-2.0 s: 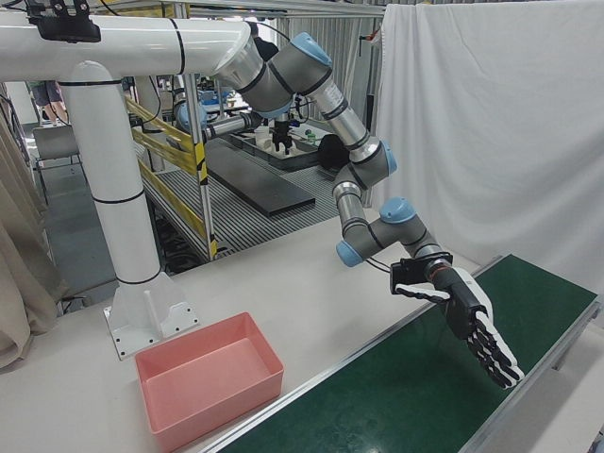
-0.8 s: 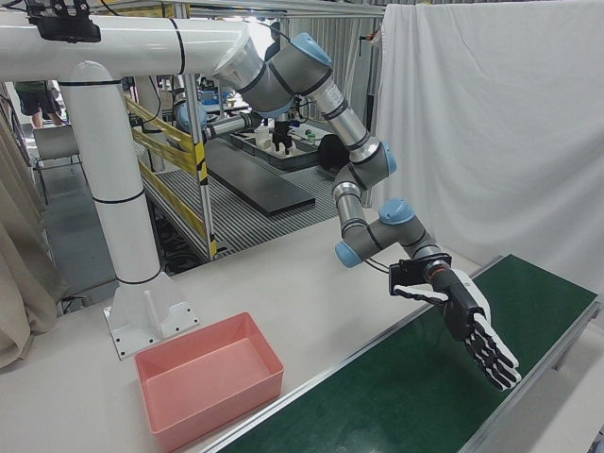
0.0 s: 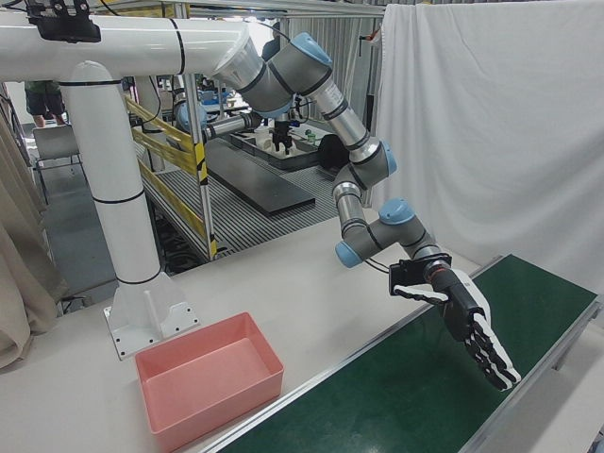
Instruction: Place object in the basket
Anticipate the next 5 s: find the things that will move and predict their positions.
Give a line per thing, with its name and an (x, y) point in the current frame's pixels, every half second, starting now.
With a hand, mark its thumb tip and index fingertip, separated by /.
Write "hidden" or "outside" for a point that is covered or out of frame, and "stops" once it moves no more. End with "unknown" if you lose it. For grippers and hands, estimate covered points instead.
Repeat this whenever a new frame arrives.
five-fingered robot hand: (394, 289)/(518, 379) (394, 289)/(517, 374) (394, 289)/(515, 368) (394, 289)/(515, 368) (394, 289)/(516, 373) (394, 289)/(518, 378) (394, 289)/(516, 373) (394, 289)/(513, 366) stops

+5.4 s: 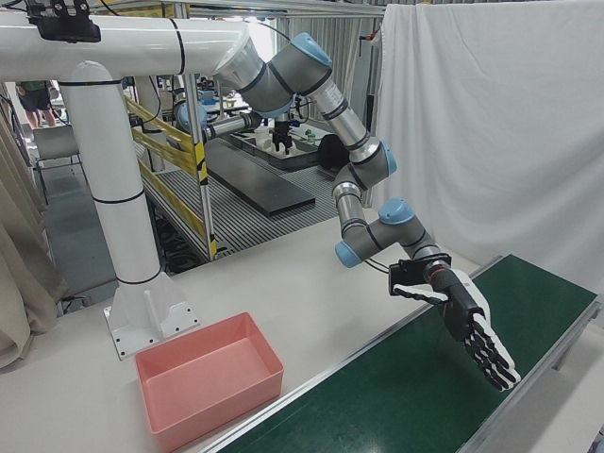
clear plastic bottle with red cap: hidden hidden hidden hidden hidden (223, 450) (250, 448) (275, 444) (294, 437) (312, 430) (330, 422)
five-fingered robot hand: (394, 289)/(512, 368) (394, 289)/(514, 373) (394, 289)/(516, 378) (386, 294)/(506, 389) (370, 305)/(484, 406) (354, 316)/(461, 424) (342, 320)/(455, 433) (332, 325)/(448, 442) (324, 338)/(432, 446) (316, 350)/(416, 450) (309, 361)/(402, 451)

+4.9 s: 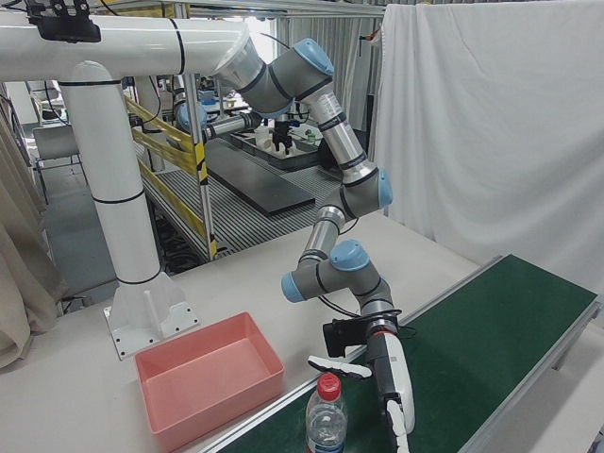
clear plastic bottle with red cap: (327, 424) (345, 414) (357, 403) (366, 390) (346, 372) (294, 345) (243, 318) (213, 305) (210, 313) (210, 348) (209, 384)
five-fingered robot hand: (310, 360)/(403, 451) (309, 363)/(400, 445) (319, 369)/(386, 427) (333, 376)/(368, 405) (319, 363)/(333, 381) (273, 328)/(278, 354) (228, 294)/(223, 328) (196, 274)/(190, 314) (186, 270)/(185, 315) (194, 259)/(195, 321) (201, 248)/(205, 327)

